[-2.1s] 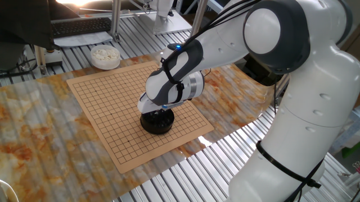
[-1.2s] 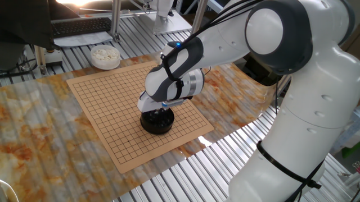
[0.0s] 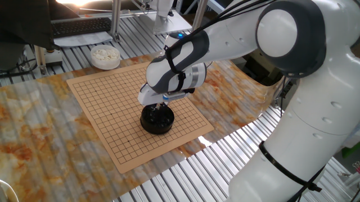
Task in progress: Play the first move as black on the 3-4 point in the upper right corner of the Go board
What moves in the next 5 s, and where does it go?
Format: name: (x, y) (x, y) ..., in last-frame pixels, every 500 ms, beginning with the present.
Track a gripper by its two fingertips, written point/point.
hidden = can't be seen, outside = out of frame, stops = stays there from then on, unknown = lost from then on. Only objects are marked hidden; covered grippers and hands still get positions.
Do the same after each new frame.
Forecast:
robot gripper: (156, 116)/(159, 115) (156, 115)/(159, 114) (157, 110)/(160, 109) (158, 102)/(161, 102) (158, 101)/(161, 101) (158, 103)/(161, 102) (157, 104)/(161, 103) (157, 104)/(160, 104) stops

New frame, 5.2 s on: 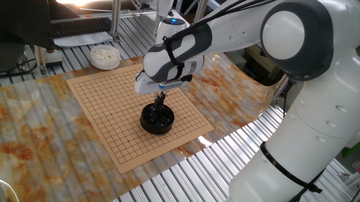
robot gripper: (157, 107)/(160, 107) (157, 107)/(160, 107) (156, 107)/(160, 107) (156, 107)/(160, 107) (156, 107)/(159, 106) (156, 107)/(159, 106) (156, 107)/(159, 106) (151, 107)/(164, 104) (149, 108)/(166, 104) stops

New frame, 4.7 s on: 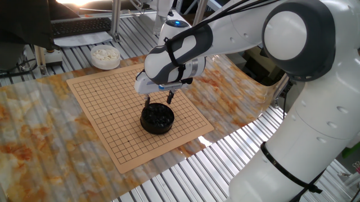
robot gripper: (147, 108)/(168, 103) (147, 109)/(168, 104) (146, 113)/(167, 107) (147, 114)/(165, 109) (152, 113)/(160, 111) (154, 113)/(157, 112) (154, 114)/(157, 113) (154, 114)/(157, 113) (148, 115)/(163, 112) (146, 115)/(165, 111) (145, 116)/(166, 111)

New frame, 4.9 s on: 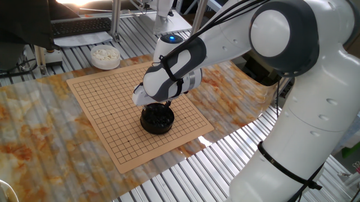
robot gripper: (145, 116)/(166, 111) (145, 117)/(166, 112) (145, 118)/(166, 113) (145, 118)/(166, 113) (149, 117)/(163, 114) (153, 116)/(158, 115) (154, 117)/(157, 116) (153, 117)/(157, 116) (149, 118)/(160, 115) (145, 119)/(165, 114) (144, 119)/(165, 114)

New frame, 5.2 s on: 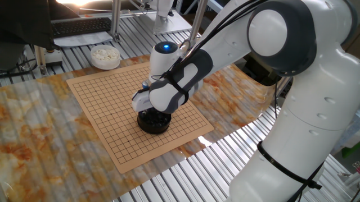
black Go stone: (155, 118) (155, 118) (155, 118) (155, 118) (155, 118) (155, 118) (155, 118) (155, 116) (154, 114) (154, 114) (155, 109)
robot gripper: (144, 120)/(165, 114) (145, 121)/(166, 115) (148, 120)/(163, 116) (153, 119)/(158, 117) (154, 118)/(157, 117) (154, 118)/(157, 117) (154, 118)/(157, 117) (153, 117)/(157, 115) (152, 114)/(156, 113) (152, 114)/(156, 113) (153, 110)/(157, 109)

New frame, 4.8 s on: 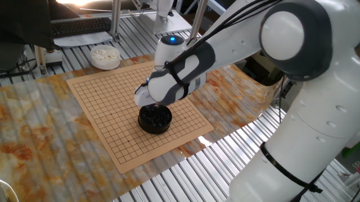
black Go stone: (154, 113) (156, 104) (156, 98) (155, 96) (155, 95) (155, 92) (155, 92) (156, 91) (156, 87) stops
robot gripper: (152, 113)/(156, 112) (154, 105)/(158, 104) (154, 98)/(159, 98) (153, 96)/(157, 96) (153, 95)/(157, 94) (153, 93)/(157, 92) (154, 93)/(158, 91) (154, 92)/(158, 91) (154, 88)/(158, 87) stops

